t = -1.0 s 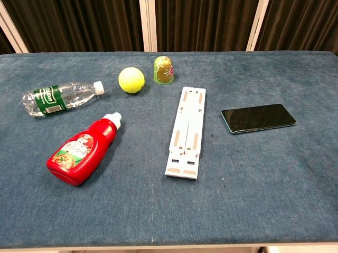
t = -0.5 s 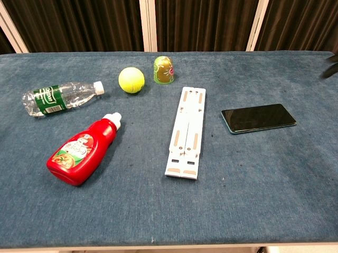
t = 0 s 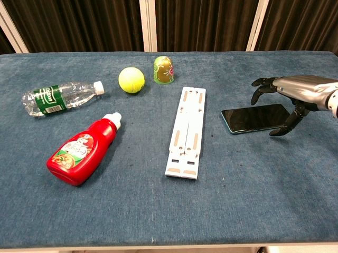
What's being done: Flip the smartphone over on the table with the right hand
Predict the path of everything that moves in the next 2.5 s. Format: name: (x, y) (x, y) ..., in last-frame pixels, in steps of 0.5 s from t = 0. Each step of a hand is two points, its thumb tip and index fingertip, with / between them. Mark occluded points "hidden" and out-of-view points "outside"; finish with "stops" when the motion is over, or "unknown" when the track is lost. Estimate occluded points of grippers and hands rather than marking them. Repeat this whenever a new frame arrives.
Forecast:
teal smartphone with black screen: (258, 118) (258, 118) (258, 115) (264, 112) (268, 113) (259, 113)
right robot hand: (270, 134)/(252, 104) (265, 132)/(249, 108) (264, 125)/(248, 109) (271, 113)/(255, 107) (275, 103)/(260, 94) (269, 93)/(253, 81)

